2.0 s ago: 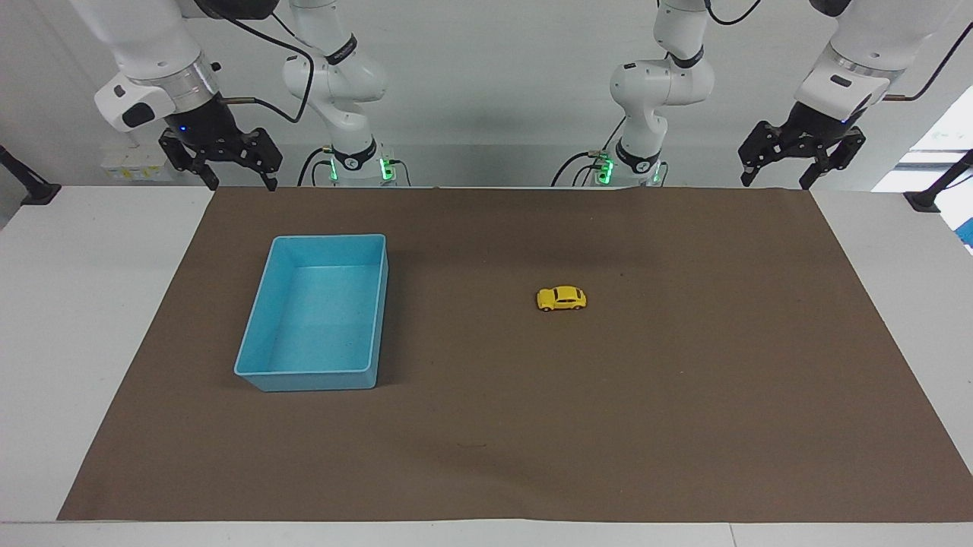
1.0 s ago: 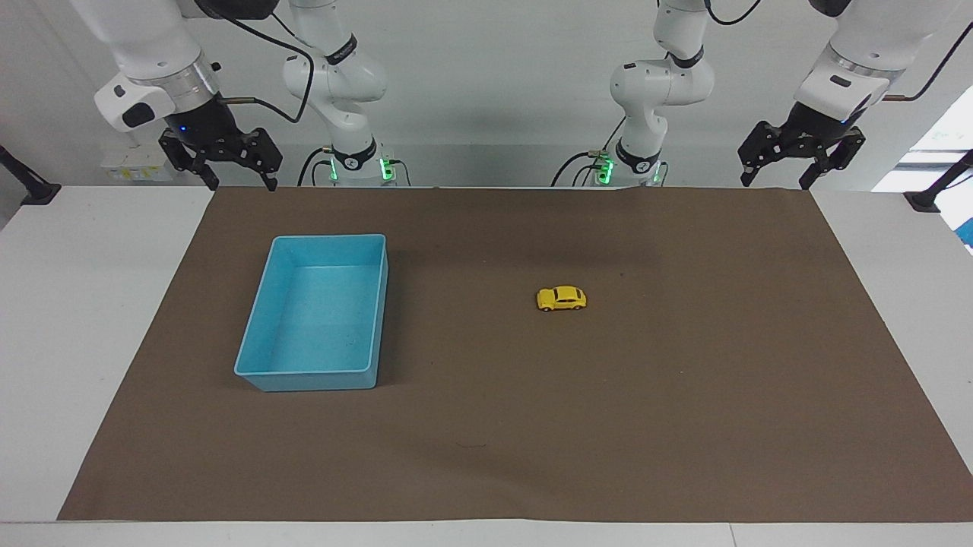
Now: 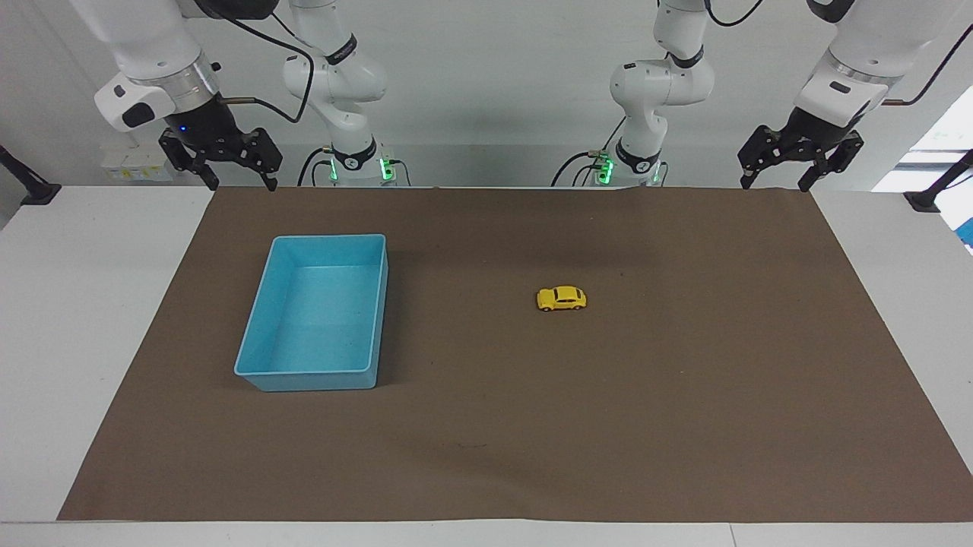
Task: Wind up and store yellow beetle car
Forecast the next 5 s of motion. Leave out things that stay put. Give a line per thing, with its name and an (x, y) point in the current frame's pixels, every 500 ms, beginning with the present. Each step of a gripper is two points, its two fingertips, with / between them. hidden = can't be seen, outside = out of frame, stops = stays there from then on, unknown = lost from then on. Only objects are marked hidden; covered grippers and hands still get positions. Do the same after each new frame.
robot's left gripper: (749, 185)/(803, 186) (745, 190)/(796, 188) (743, 200)/(793, 196) (741, 223)/(780, 207) (726, 238)/(746, 208) (712, 250)/(712, 213) (652, 269)/(637, 233) (587, 295)/(570, 262) (578, 300)/(561, 267) (569, 301)/(552, 269) (579, 315)/(560, 284)

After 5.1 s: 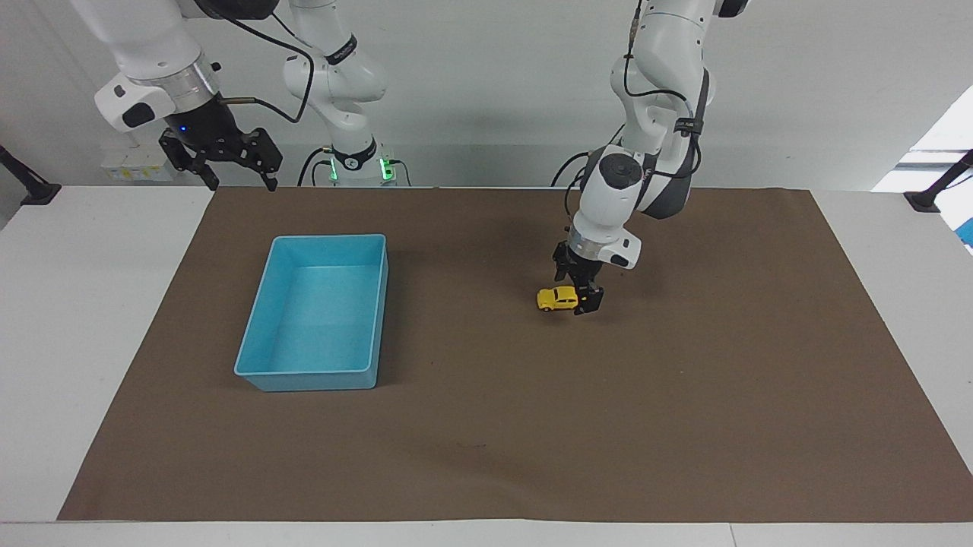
yellow beetle toy car: (561, 298) (562, 301) (571, 305) (604, 306) (630, 307) (597, 311) (530, 318) (462, 325) (409, 333) stops
robot's left gripper: (577, 317)/(558, 287) (571, 319)/(556, 294) (567, 315)/(559, 299) (608, 317)/(599, 300) (638, 318)/(628, 301) (648, 327)/(630, 296) (653, 327)/(633, 293) (657, 330)/(635, 295) (669, 334)/(645, 299) (685, 327)/(664, 289) (709, 314)/(696, 276)

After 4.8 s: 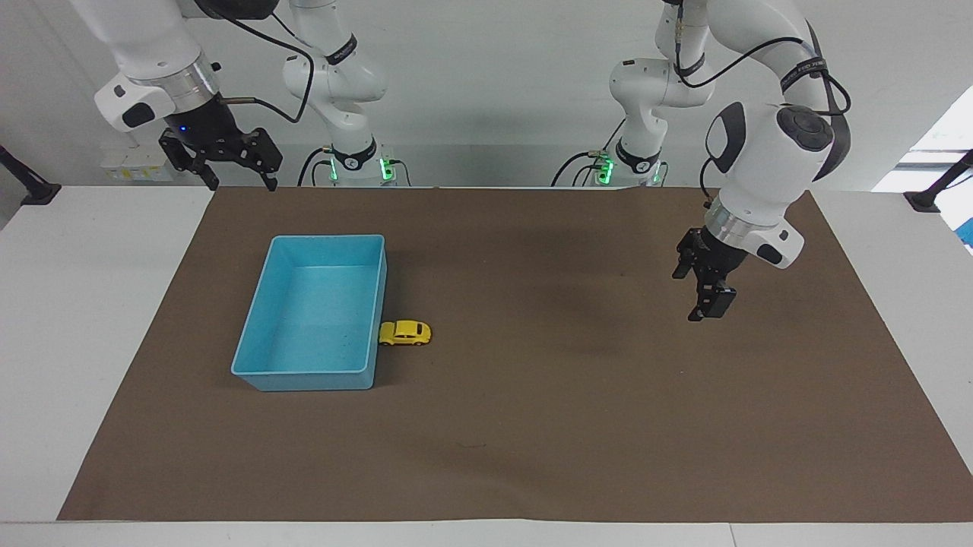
yellow beetle toy car: (404, 333) (404, 333) (404, 333) (404, 333) (404, 333) (404, 333) (404, 333) (404, 333) (404, 333) (414, 326) (419, 308)
robot's left gripper: (695, 320)/(679, 281) (731, 310)/(721, 272) (751, 298)/(758, 267) (754, 282)/(789, 267) (766, 237)/(817, 234) (752, 205)/(808, 207) (745, 206)/(801, 208) (737, 207)/(792, 210) (734, 203)/(789, 206) (742, 201)/(797, 203) (743, 201)/(797, 203)
robot's right gripper: (216, 185)/(270, 186) (216, 185)/(270, 186) (217, 182)/(269, 188) (270, 176)/(306, 200) (320, 196)/(334, 231) (370, 236)/(371, 274) (391, 275)/(388, 313) (402, 305)/(400, 340) (406, 320)/(406, 346) (417, 319)/(417, 336) (422, 300)/(423, 317)

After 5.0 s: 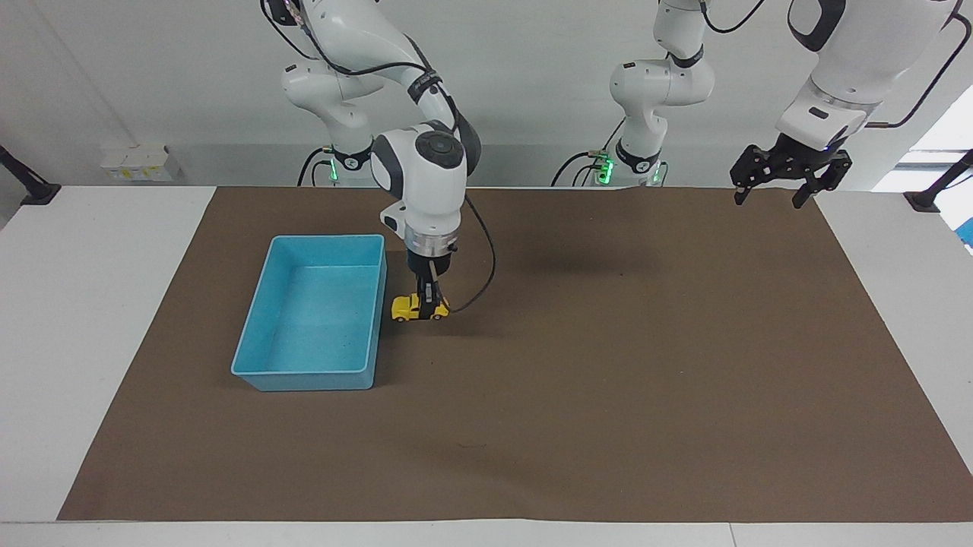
yellow beetle toy car: (420, 307) (421, 275) (417, 277) (397, 269) (350, 261) (324, 265) (325, 278) (318, 292) (320, 304) stops
robot's right gripper: (422, 297)/(423, 314) (419, 266)/(427, 282) (417, 266)/(431, 279) (403, 263)/(422, 272) (341, 246)/(364, 252) (313, 259)/(335, 262) (319, 276)/(341, 277) (306, 288)/(327, 288) (316, 305)/(336, 304) (299, 298)/(340, 298) (261, 273)/(308, 275)

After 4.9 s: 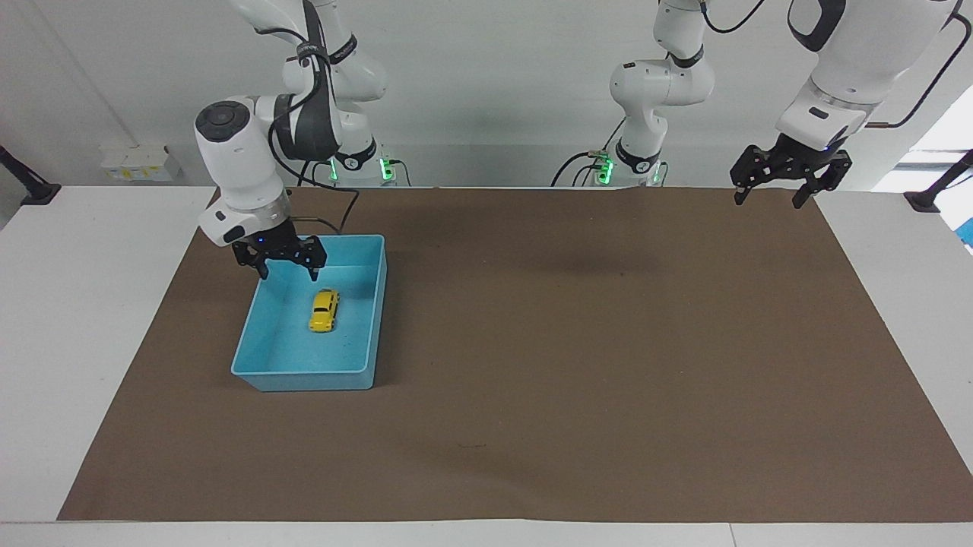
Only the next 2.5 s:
robot's right gripper: (269, 277)/(315, 278) (236, 249)/(284, 255) (215, 194)/(266, 204) (210, 184)/(263, 191) stops

